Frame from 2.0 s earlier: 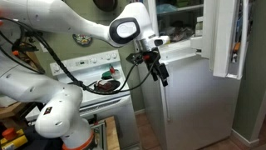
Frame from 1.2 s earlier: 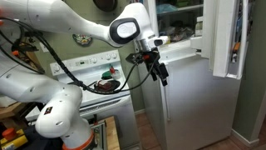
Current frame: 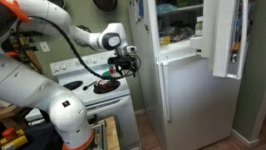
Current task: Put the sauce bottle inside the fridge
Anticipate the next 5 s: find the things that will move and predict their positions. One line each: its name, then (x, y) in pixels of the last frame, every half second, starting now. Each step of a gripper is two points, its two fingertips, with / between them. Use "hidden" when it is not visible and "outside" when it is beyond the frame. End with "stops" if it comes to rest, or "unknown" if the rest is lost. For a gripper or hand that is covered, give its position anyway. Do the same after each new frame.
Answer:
gripper: (134, 77)/(123, 77) (125, 77)/(113, 79) (123, 77)/(112, 80) (119, 75)/(109, 78) (110, 75)/(101, 79) (104, 78)/(97, 82) (104, 78)/(97, 82) (105, 79)/(97, 82) (106, 80)/(98, 83) stops

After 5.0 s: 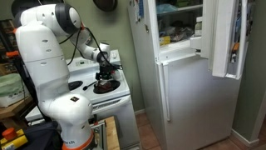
dark red sauce bottle with white cap: (104, 86) (104, 86) (104, 86) (104, 86) (104, 86) (103, 84) (103, 83) (104, 83) (106, 82) (110, 78) (113, 73)
gripper: (107, 80)/(100, 83) (106, 81)/(98, 84) (105, 83)/(98, 86) (105, 84)/(98, 87) (105, 84)/(98, 86) (104, 83)/(97, 85) (104, 82)/(97, 85) (106, 82)/(99, 84) (111, 80)/(102, 83) (114, 74)/(105, 77) (118, 71)/(109, 74)

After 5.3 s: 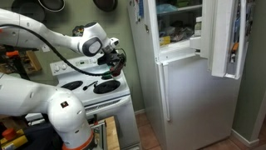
dark red sauce bottle with white cap: (115, 69) (119, 66) (127, 60) (135, 53) (141, 47) (144, 42) (151, 28) (158, 13) (161, 5) hidden hidden
gripper: (125, 66)/(116, 68) (129, 61)/(120, 64) (134, 59)/(125, 61) (146, 50)/(138, 52) (151, 45)/(143, 46) (152, 41)/(145, 43) (163, 13)/(156, 20) outside/(163, 5) outside/(163, 4) outside outside

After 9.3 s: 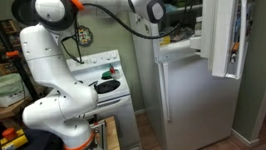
white fridge door with photos: (227, 34) (228, 34) (230, 34) (230, 35) (229, 35) (227, 34) (224, 34) (219, 33) (217, 33) stops

